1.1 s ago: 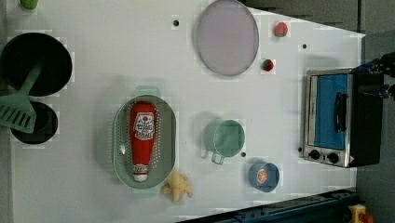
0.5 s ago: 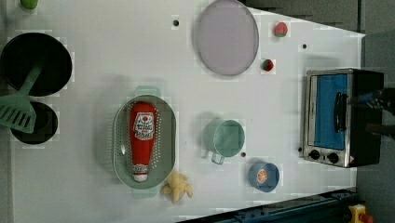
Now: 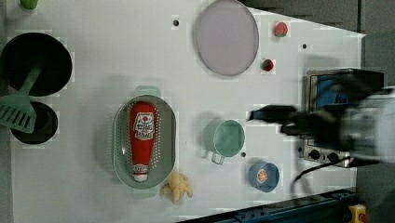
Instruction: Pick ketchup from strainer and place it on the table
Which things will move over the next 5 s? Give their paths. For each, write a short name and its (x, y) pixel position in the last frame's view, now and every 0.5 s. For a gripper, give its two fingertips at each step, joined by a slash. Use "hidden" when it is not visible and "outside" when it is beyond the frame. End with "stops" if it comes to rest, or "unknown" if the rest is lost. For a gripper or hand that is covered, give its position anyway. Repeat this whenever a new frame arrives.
red plush ketchup bottle: (143, 139) (143, 139) (143, 139) (143, 139) (144, 139) (138, 136) (175, 122) (213, 108) (260, 95) (291, 101) (277, 118)
green oval strainer: (144, 142) (144, 142) (144, 142) (145, 142) (147, 142) (136, 140) stops
black robot gripper: (249, 116)/(281, 129) (202, 131)/(224, 141) (155, 146)/(167, 152) (129, 152)/(138, 155) (130, 148)/(146, 148) (128, 137)/(141, 139) (164, 121)/(178, 124) (200, 106)/(216, 110) (249, 89)/(268, 103) (284, 95)/(296, 111) (271, 110)/(284, 128)

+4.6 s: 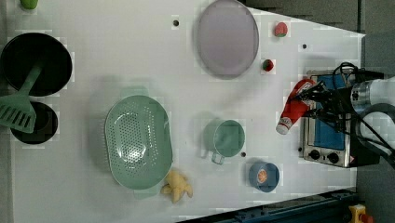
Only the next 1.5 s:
red plush ketchup bottle: (297, 105) (270, 123) (266, 132) (267, 134)
black robot gripper: (291, 99)/(301, 115) (264, 114)/(278, 133) (289, 94)/(306, 116) (351, 70)/(364, 99)

